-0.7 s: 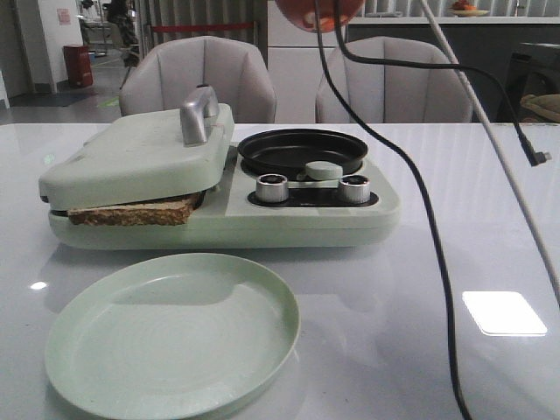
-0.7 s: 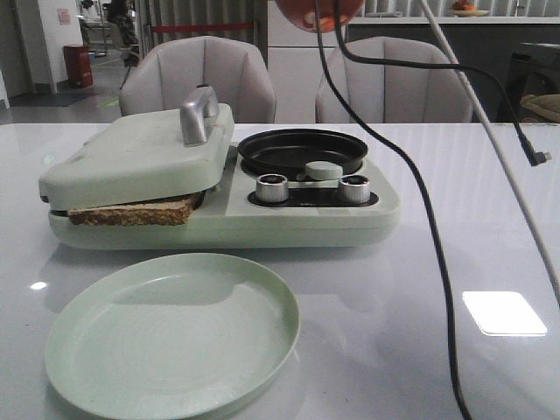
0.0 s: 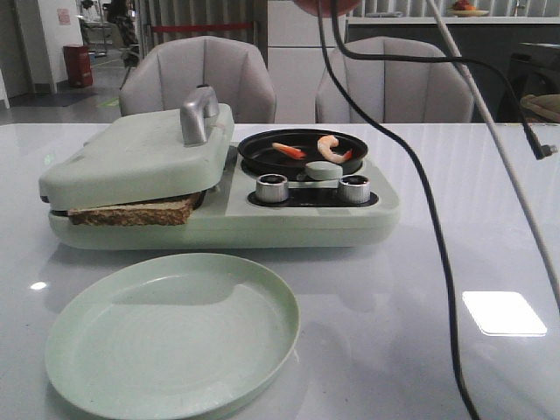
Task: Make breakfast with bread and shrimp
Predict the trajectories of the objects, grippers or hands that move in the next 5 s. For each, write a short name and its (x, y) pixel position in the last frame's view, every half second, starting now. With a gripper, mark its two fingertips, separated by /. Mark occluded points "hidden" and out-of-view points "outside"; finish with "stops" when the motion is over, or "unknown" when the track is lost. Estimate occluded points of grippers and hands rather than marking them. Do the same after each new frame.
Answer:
pink bowl: (326, 0) (326, 22) (388, 48) (462, 116) (504, 199) (491, 215) stops
shrimp: (289, 150) (273, 155) (267, 157) stops
black robot gripper: outside (301, 19)/(310, 12) (400, 31)/(410, 30) (505, 99)/(513, 103) (552, 189)/(557, 194) (535, 213)/(551, 217) (528, 220)/(558, 222) outside outside outside outside

